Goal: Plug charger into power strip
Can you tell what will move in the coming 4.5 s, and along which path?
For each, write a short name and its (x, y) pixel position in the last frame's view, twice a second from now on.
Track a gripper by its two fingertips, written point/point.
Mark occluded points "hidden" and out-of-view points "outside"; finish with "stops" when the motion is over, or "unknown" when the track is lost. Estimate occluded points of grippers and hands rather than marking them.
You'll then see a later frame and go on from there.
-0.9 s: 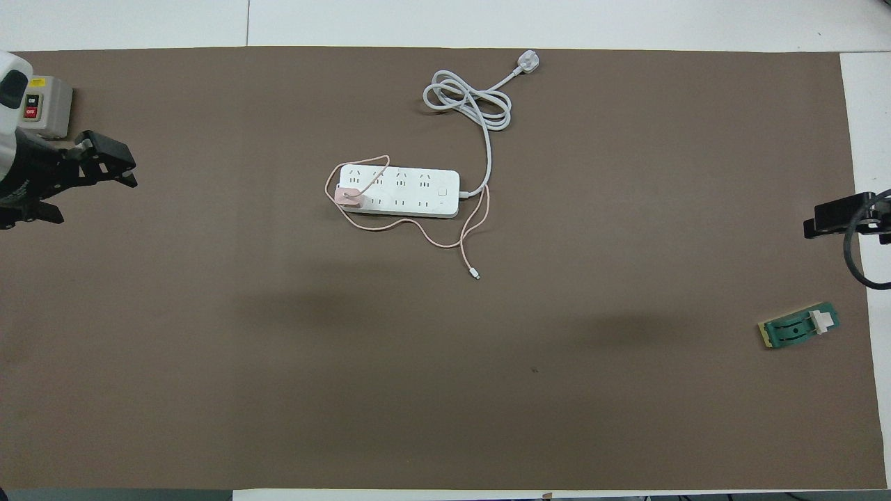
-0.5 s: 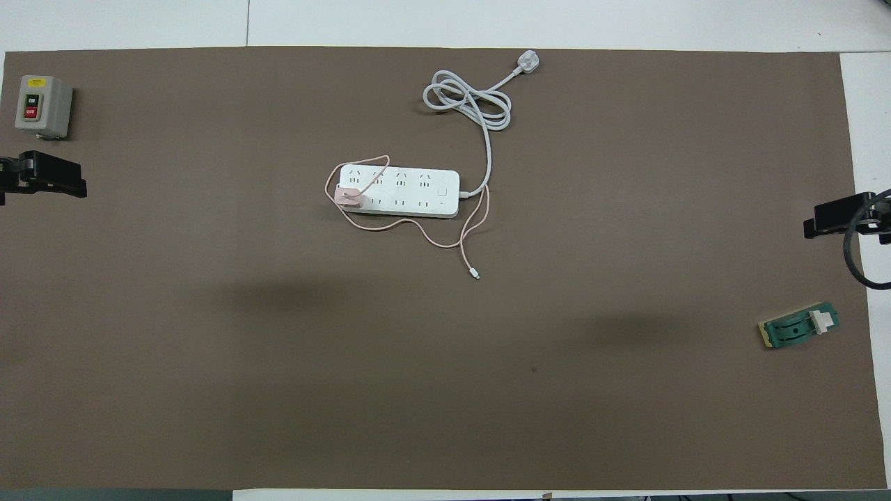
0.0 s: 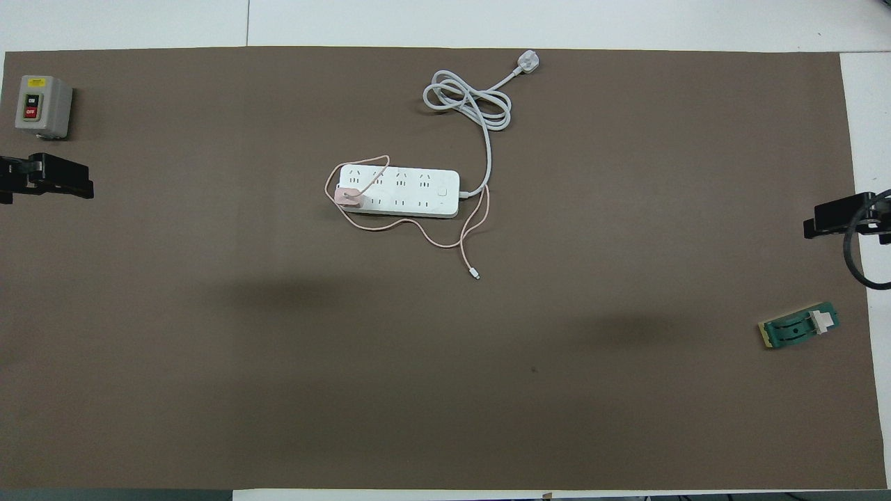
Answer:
robot's left gripper: (84, 192)/(8, 197) (82, 216)/(6, 221) (96, 222)/(21, 221) (108, 225)/(36, 229) (109, 233)/(38, 238) stops

